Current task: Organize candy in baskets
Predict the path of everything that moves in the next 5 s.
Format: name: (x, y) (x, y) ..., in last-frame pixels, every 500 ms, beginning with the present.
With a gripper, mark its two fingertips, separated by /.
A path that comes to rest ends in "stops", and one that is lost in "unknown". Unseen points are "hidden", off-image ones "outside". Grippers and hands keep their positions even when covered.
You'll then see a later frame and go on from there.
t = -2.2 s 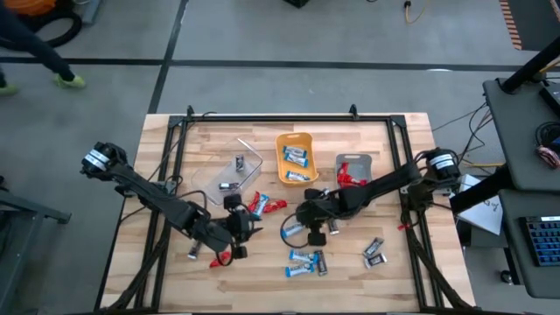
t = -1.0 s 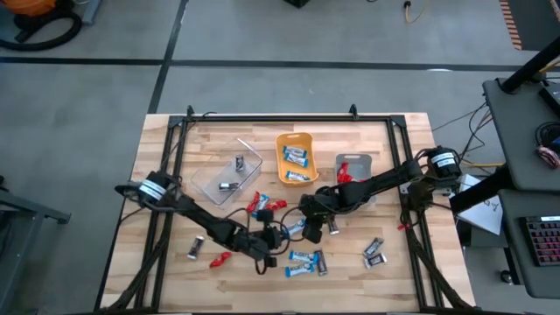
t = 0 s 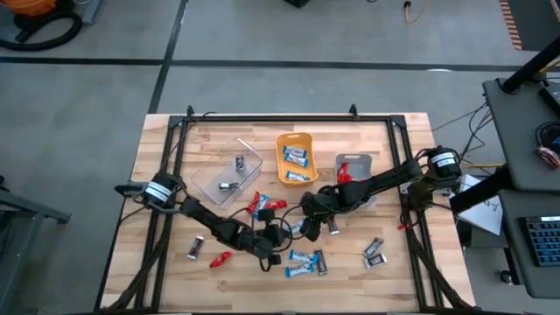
blue and white candy bar: (294, 228) (294, 229) (294, 229) (294, 229) (294, 228) (294, 207) (294, 168) (297, 152) stops
robot's left gripper: (288, 234)/(288, 234) (287, 234)/(287, 234) (286, 234)/(286, 234) (286, 234)/(286, 234) (287, 235)/(287, 235) (285, 231)/(285, 231) (277, 221)/(277, 221) (268, 219)/(268, 219) (265, 220)/(265, 220) (266, 220)/(266, 220) (272, 213)/(273, 220)
robot's right gripper: (304, 227)/(308, 218) (303, 224)/(308, 216) (297, 228)/(302, 221) (296, 228)/(297, 225) (296, 224)/(296, 223) (296, 213)/(296, 212) (303, 153)/(303, 153) (306, 144)/(307, 143) (305, 146)/(306, 144) (304, 148)/(305, 146) (306, 159)/(307, 156)

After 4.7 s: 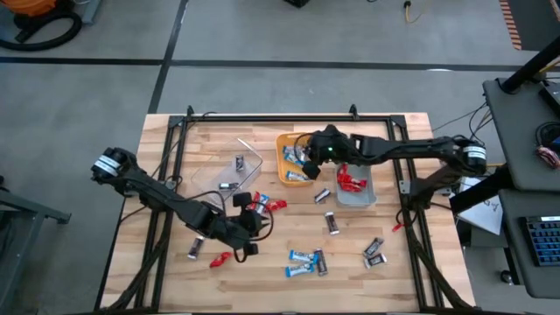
red wrapped candy: (275, 207) (275, 207) (275, 207) (275, 207) (277, 207) (286, 208) (291, 222) (277, 228) (272, 228) stops
robot's left gripper: (268, 219)/(268, 222) (272, 207)/(274, 217) (272, 202)/(274, 212) (272, 205)/(274, 213) (275, 208)/(275, 210) (281, 208)/(281, 208) (291, 226)/(291, 226) (274, 232)/(274, 232) (269, 230)/(269, 230) stops
robot's right gripper: (303, 150)/(304, 149) (311, 171)/(311, 169) (315, 193)/(316, 191) (318, 201)/(319, 198) (319, 205)/(319, 202) (316, 212)/(316, 209) (309, 222)/(309, 219) (293, 232)/(293, 228) (290, 235)/(290, 232) (288, 226)/(288, 220) (281, 231)/(281, 216)

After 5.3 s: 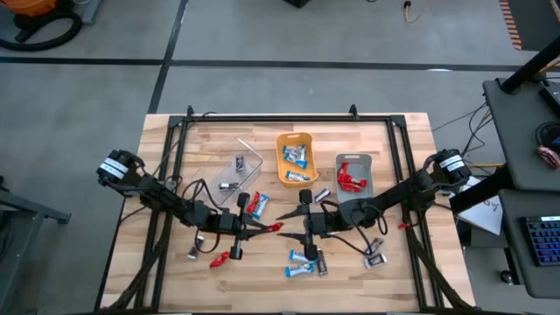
red wrapped candy: (272, 228) (273, 230) (290, 214) (329, 182) (342, 170) stops
robot's left gripper: (270, 230)/(270, 230) (271, 231)/(271, 232) (273, 220)/(272, 228) (272, 212)/(273, 221) (272, 211)/(273, 220) (273, 212)/(275, 221) (273, 222)/(274, 230) (227, 248)/(228, 256) (196, 251)/(199, 256) (193, 238)/(200, 245) (195, 240)/(203, 247)
robot's right gripper: (277, 232)/(276, 219) (275, 231)/(275, 230) (282, 219)/(282, 219) (336, 166)/(336, 165) (351, 159)/(351, 159) (348, 160)/(354, 157) (343, 161)/(351, 157) stops

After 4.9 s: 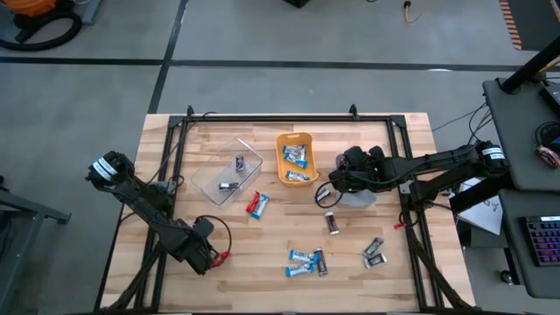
robot's left gripper: (195, 240)/(203, 247) (198, 242)/(201, 246) (200, 250)/(201, 251) (231, 222)/(231, 223) (232, 175)/(233, 176) (233, 166)/(233, 167) (235, 168)/(235, 169) (234, 168)/(236, 171) (240, 167)/(242, 171) (251, 183)/(252, 188) (256, 210)/(257, 216)
robot's right gripper: (341, 161)/(348, 157) (341, 161)/(348, 157) (340, 162)/(347, 158) (341, 162)/(347, 158) (340, 165)/(346, 160) (339, 165)/(346, 161) (340, 166)/(346, 162) (339, 166)/(346, 161) (333, 176)/(339, 170) (321, 210)/(323, 203) (313, 242)/(314, 234)

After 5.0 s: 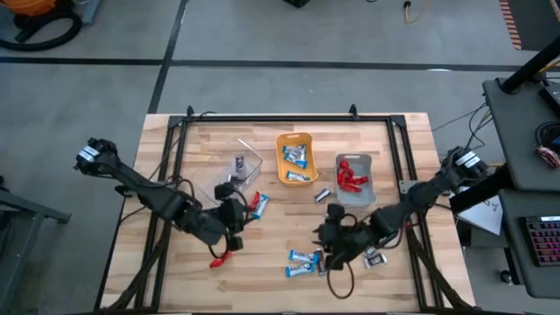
blue and white candy bar: (303, 256) (303, 256) (303, 256) (303, 256) (301, 255) (301, 249) (301, 246) (301, 245) (300, 244) stops
robot's right gripper: (313, 242)/(314, 234) (309, 263)/(309, 250) (305, 262)/(305, 248) (305, 263)/(306, 250) (305, 258)/(305, 254) (303, 252)/(303, 249) (300, 243)/(300, 242) (301, 251)/(299, 242) (302, 246)/(299, 235) (300, 243)/(299, 241) (299, 243)/(299, 243)

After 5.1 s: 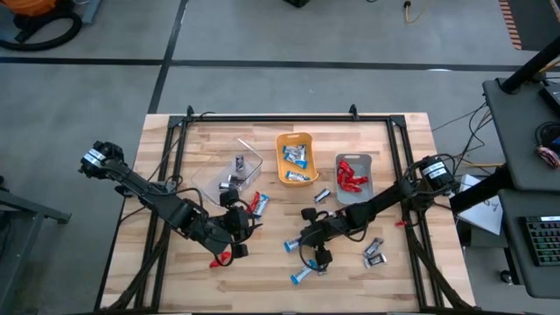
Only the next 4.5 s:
robot's left gripper: (261, 217)/(262, 223) (261, 217)/(262, 223) (265, 226)/(266, 231) (282, 238)/(282, 238) (287, 243)/(287, 243) stops

